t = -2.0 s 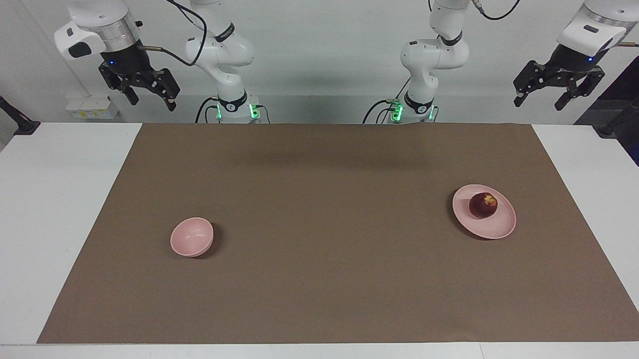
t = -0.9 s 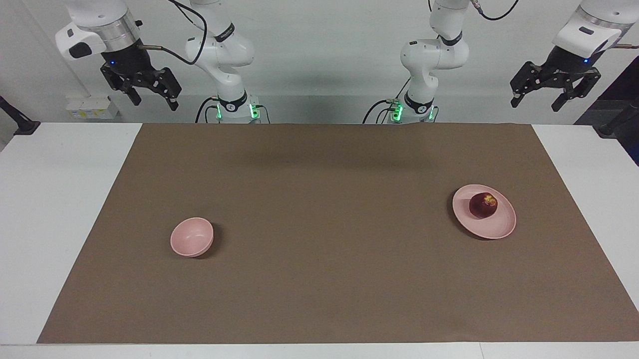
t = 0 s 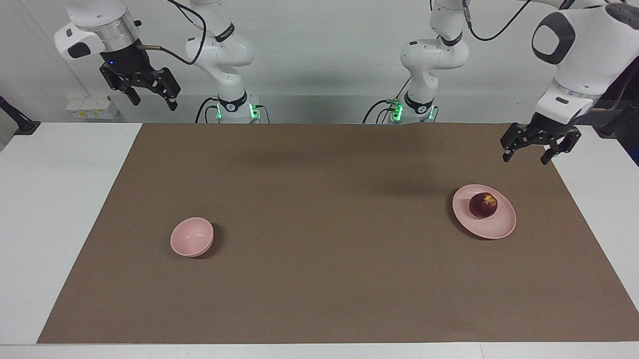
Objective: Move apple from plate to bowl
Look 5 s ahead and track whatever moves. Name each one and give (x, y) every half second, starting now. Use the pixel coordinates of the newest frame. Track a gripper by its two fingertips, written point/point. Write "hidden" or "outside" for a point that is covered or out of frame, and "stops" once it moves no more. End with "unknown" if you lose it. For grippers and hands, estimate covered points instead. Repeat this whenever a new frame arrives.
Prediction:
red apple: (483, 204) (483, 204) (483, 204) (484, 204) (484, 204) (486, 199) (447, 180) (389, 171) (347, 169) (324, 156) (313, 145)
robot's left gripper: (507, 161)/(542, 163) (486, 187)/(516, 188) (472, 204)/(500, 205) (471, 211)/(498, 212) (473, 212)/(495, 213) (475, 205)/(498, 205) (439, 185)/(459, 187) (379, 175)/(397, 179) (340, 170)/(354, 178) (317, 157)/(329, 167) (305, 144)/(318, 156)
robot's right gripper: (139, 102)/(173, 107) (139, 102)/(173, 107) (139, 102)/(173, 107) (139, 102)/(173, 107) (139, 102)/(173, 107) (139, 98)/(170, 104) (189, 97)/(207, 108) (234, 114)/(242, 131) (275, 136)/(281, 155) (286, 142)/(289, 162) (291, 146)/(291, 169)

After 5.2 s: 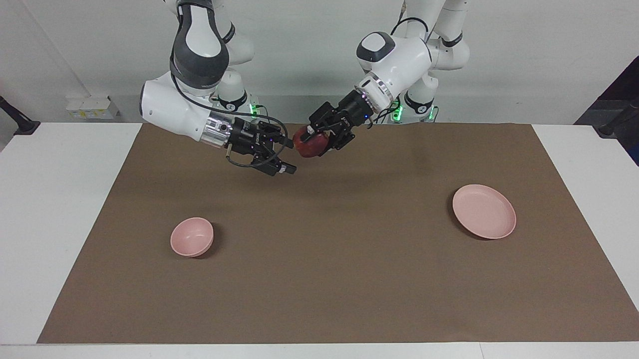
red apple: (310, 142) (310, 140) (310, 139) (309, 138) (308, 137) (305, 136) (285, 146) (251, 165) (221, 179) (194, 190) (188, 209)
robot's left gripper: (303, 141)/(316, 154) (302, 139)/(316, 152) (302, 138)/(315, 152) (299, 136)/(313, 150) (299, 136)/(313, 150) (297, 129)/(313, 147) (298, 130)/(315, 148) (323, 149)/(342, 164) (383, 170)/(408, 178) (429, 165)/(460, 169) (462, 138)/(498, 142)
robot's right gripper: (295, 146)/(295, 169) (300, 144)/(301, 167) (306, 135)/(311, 156) (306, 134)/(312, 151) (306, 134)/(311, 150) (306, 133)/(311, 149) (285, 147)/(291, 161) (248, 164)/(255, 179) (209, 179)/(214, 196) (184, 185)/(189, 204) (177, 204)/(181, 225)

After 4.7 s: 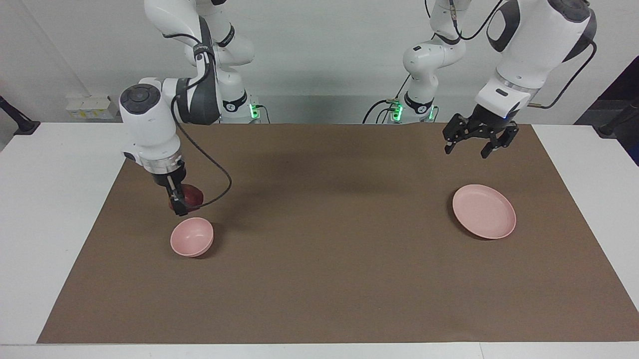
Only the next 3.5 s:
red apple: (188, 198) (189, 218) (190, 232) (191, 238) stops
robot's left gripper: (448, 152)/(482, 156) (469, 134)/(505, 137) (486, 121)/(523, 123) (493, 112)/(531, 115) (499, 107)/(537, 109) stops
robot's right gripper: (178, 192)/(183, 212) (180, 212)/(184, 232) (178, 220)/(183, 242) (173, 212)/(179, 237) (158, 190)/(178, 208) (132, 162)/(166, 171) (126, 130)/(162, 135) (123, 115)/(159, 120)

